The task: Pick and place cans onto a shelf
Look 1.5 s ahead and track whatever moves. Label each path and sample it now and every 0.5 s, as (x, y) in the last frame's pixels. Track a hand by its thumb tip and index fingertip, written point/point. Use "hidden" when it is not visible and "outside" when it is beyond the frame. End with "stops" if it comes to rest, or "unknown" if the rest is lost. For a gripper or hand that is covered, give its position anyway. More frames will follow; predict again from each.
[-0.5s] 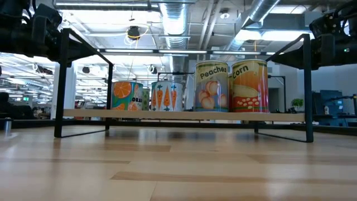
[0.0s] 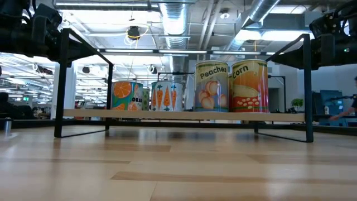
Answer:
human hand: (331, 118)/(329, 119) (318, 120)/(316, 121) (331, 123)/(329, 125) (324, 125)/(322, 127)

